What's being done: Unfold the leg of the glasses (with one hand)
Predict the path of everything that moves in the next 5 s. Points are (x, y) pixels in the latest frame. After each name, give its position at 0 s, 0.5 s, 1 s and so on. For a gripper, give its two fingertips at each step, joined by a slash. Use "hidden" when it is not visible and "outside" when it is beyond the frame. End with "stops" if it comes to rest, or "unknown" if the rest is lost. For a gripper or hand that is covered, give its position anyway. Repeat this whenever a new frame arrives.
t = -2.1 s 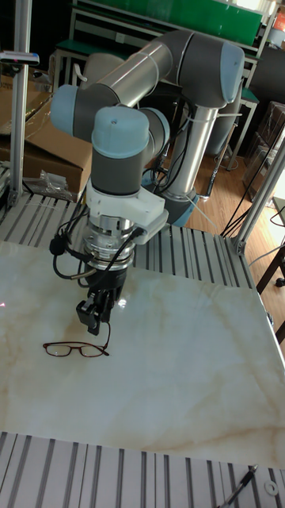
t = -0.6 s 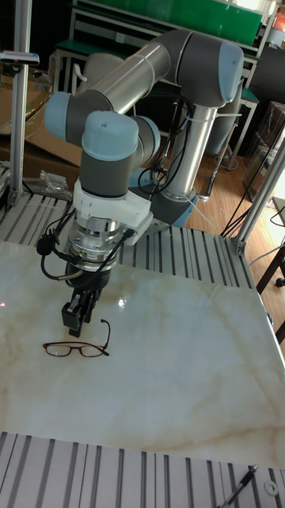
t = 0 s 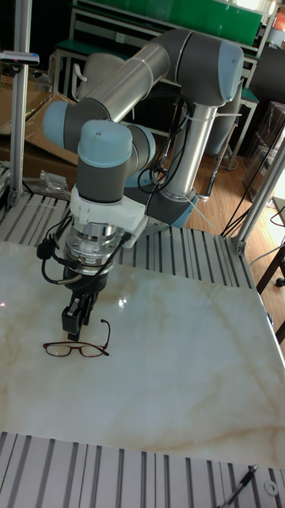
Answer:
black two-finger gripper: (73, 339)/(83, 324) (73, 340)/(83, 324) (74, 341)/(83, 325) (74, 341)/(83, 326) (76, 342)/(84, 327) (77, 343)/(85, 328) (79, 344)/(87, 329) (78, 348)/(86, 332) (78, 350)/(86, 334) (78, 352)/(86, 336) (78, 352)/(86, 337)

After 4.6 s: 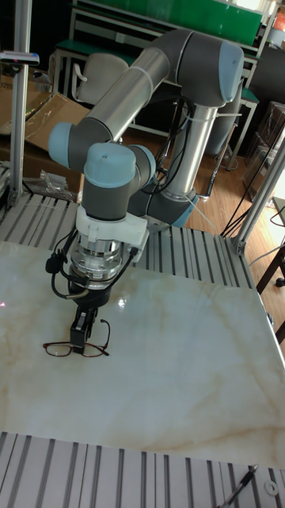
brown-framed glasses: (80, 345) (80, 345) (80, 345) (80, 345) (80, 345) (81, 344) (82, 340) (83, 338) (83, 335) (83, 332) (83, 324)
black two-finger gripper: (78, 352)/(86, 337) (78, 352)/(86, 337) (78, 352)/(85, 337) (78, 351)/(84, 338) (79, 349)/(82, 342) (80, 344)/(81, 340) (81, 337)/(83, 333) (82, 331)/(84, 328) (84, 327)/(86, 323) (86, 322)/(88, 318) (88, 313)/(91, 309)

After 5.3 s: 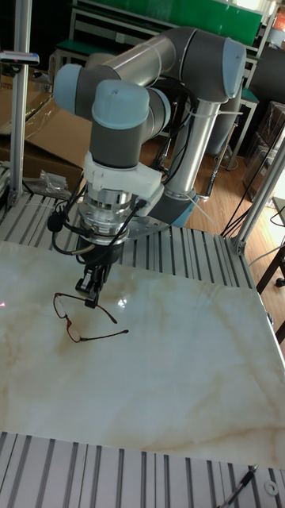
brown-framed glasses: (83, 319) (89, 312) (94, 305) (101, 305) (107, 306) (113, 308) (118, 315) (120, 321) (120, 327) (121, 331) (108, 339)
black two-finger gripper: (90, 307)/(92, 304) (96, 300)/(98, 296) (101, 292)/(103, 289) (108, 292)/(110, 289) (114, 292)/(116, 288) (120, 295)/(122, 291) (125, 301)/(127, 298) (127, 307)/(129, 304) (128, 313)/(130, 309) (129, 317)/(131, 313) (127, 321)/(132, 313)

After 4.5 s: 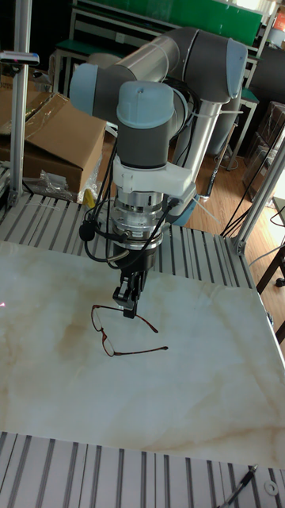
brown-framed glasses: (121, 331) (108, 339) (96, 346) (83, 354) (81, 362) (79, 369) stops
black two-finger gripper: (129, 317)/(131, 313) (127, 321)/(132, 313) (125, 325)/(133, 312) (123, 329)/(134, 312) (121, 327)/(131, 311) (119, 325)/(129, 310) (113, 322)/(120, 310) (105, 318)/(110, 311) (97, 314)/(99, 311) (92, 316)/(95, 314) (88, 319)/(91, 316)

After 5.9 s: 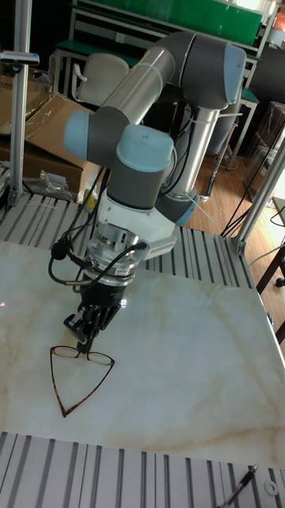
black two-finger gripper: (82, 352)/(85, 350) (83, 363)/(86, 360) (82, 371)/(86, 369) (80, 379)/(83, 376) (81, 379)/(84, 377) (87, 382)/(90, 380) (93, 386)/(97, 384) (94, 385)/(97, 383) (90, 386)/(93, 383) (88, 387)/(91, 384) (95, 388)/(98, 385)

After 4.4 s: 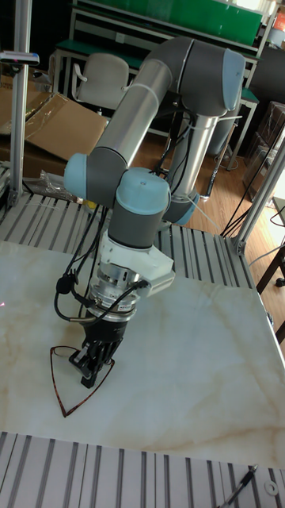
brown-framed glasses: (79, 371) (80, 373) (82, 376) (83, 376) (83, 376) (83, 376) (83, 376) (83, 376) (83, 376) (82, 376) (81, 377)
black two-finger gripper: (86, 387)/(90, 384) (93, 388)/(97, 385) (100, 388)/(104, 386) (103, 384)/(106, 381) (100, 379)/(103, 376) (86, 378)/(89, 376) (73, 378)/(76, 375) (69, 379)/(72, 376) (65, 380)/(68, 377) (62, 381)/(65, 379) (60, 385)/(63, 382)

